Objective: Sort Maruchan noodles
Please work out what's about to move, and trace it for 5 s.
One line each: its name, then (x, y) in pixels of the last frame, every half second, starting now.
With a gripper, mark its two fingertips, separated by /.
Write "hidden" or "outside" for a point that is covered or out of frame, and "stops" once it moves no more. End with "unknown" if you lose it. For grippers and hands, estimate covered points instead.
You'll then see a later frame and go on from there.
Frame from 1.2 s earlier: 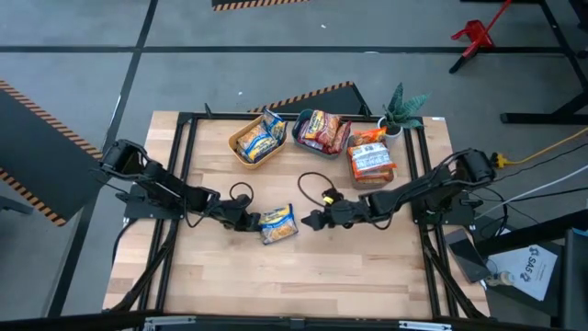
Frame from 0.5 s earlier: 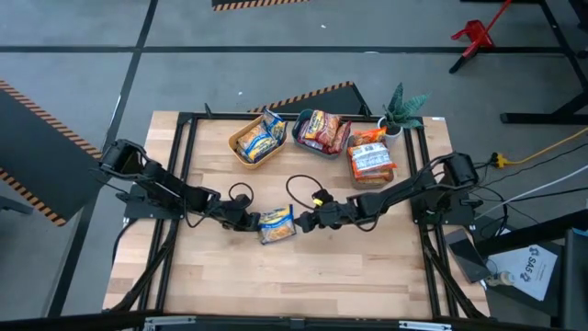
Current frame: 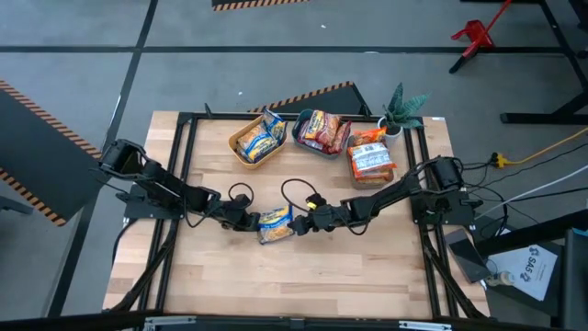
blue and yellow noodle packet: (276, 224) (274, 225) (272, 225) (272, 195) (263, 149) (255, 133) (255, 137) stops
robot's left gripper: (255, 231)/(255, 231) (255, 231)/(255, 231) (256, 229)/(256, 229) (253, 221)/(253, 221) (248, 207)/(248, 207) (248, 207)/(248, 207) (247, 206)/(247, 206) (247, 207)/(247, 207) (248, 203)/(248, 203) (252, 184)/(252, 184) (253, 175)/(253, 175)
robot's right gripper: (287, 224)/(297, 221) (273, 229)/(282, 225) (274, 225)/(278, 223) (273, 204)/(276, 203) (265, 139)/(268, 136) (257, 139)/(259, 137) (256, 140)/(258, 138) (256, 136)/(263, 131) (263, 117)/(271, 108) (342, 78)/(349, 65) (371, 141)/(373, 127)

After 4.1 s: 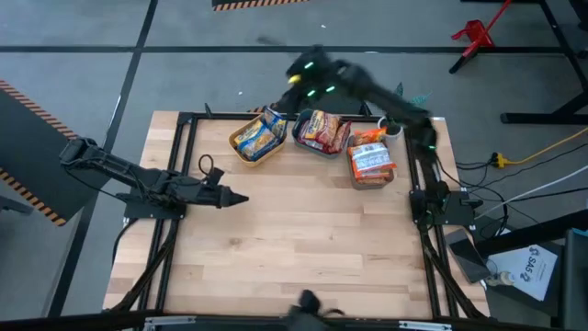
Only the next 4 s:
robot's left gripper: (249, 200)/(249, 200) (252, 179)/(252, 179) (252, 174)/(252, 174) (249, 179)/(249, 179) stops
robot's right gripper: (273, 107)/(281, 99) (373, 87)/(379, 72) (368, 151)/(371, 139) (361, 185)/(361, 174) (371, 181)/(369, 168) (376, 184)/(374, 171) (367, 190)/(367, 177) stops

